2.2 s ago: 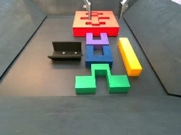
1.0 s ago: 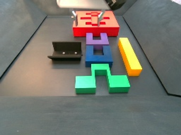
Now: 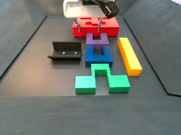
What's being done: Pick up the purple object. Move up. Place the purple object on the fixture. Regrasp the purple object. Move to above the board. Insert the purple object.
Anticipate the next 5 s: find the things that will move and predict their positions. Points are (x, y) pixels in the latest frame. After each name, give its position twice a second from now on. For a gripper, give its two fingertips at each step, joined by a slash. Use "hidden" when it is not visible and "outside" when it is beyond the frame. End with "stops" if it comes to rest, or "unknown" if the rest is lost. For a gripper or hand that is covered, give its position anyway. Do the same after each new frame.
purple U-shaped block: (97, 41) (97, 41) (97, 41) (96, 41) (96, 41) (96, 42) (96, 38) (95, 32) (87, 26) (76, 18) (67, 12)
gripper: (79, 31)/(96, 31) (78, 34)/(95, 34) (79, 37)/(95, 36) (84, 37)/(91, 37) (84, 37)/(91, 37) (84, 38)/(92, 38) (83, 35)/(90, 35) (83, 29)/(91, 29) (74, 21)/(82, 22) (61, 8)/(70, 9) outside/(62, 0)

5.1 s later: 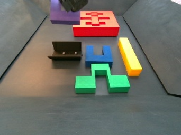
purple U-shaped block: (65, 11) (65, 18) (65, 25) (66, 32) (66, 37) (66, 42) (65, 44) stops
gripper: outside (47, 7)/(58, 7) (51, 15)/(61, 16) (52, 22)/(61, 23) (52, 27)/(61, 28) (52, 33)/(61, 33) (50, 35)/(60, 35) (50, 35)/(59, 35) (51, 35)/(60, 35) (43, 34)/(65, 35) (40, 27)/(63, 28)

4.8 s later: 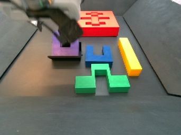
gripper: (40, 29)/(63, 30) (39, 28)/(63, 29) (38, 27)/(62, 29) (37, 24)/(61, 26) (36, 17)/(59, 21) (35, 17)/(57, 20) (39, 17)/(60, 20) (42, 22)/(63, 25) (44, 27)/(65, 29) (44, 31)/(65, 33) (45, 36)/(65, 38)

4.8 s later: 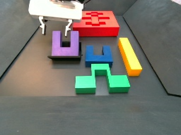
purple U-shaped block: (66, 44) (64, 44) (64, 44) (65, 43) (62, 35) hidden hidden hidden hidden hidden hidden
gripper: (44, 34)/(65, 36) (51, 37)/(60, 38) (51, 37)/(61, 38) (52, 36)/(61, 37) (49, 31)/(58, 32) outside outside outside outside outside outside

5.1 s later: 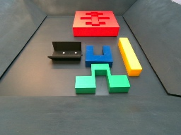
purple U-shaped block: hidden hidden hidden hidden hidden hidden hidden hidden (89, 1) (92, 4) (94, 5)

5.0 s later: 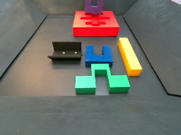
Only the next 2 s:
purple U-shaped block: (94, 5) (95, 6) (96, 6) (96, 9) (94, 12)
gripper: outside outside outside (86, 1)/(92, 2) (85, 7)/(91, 8)

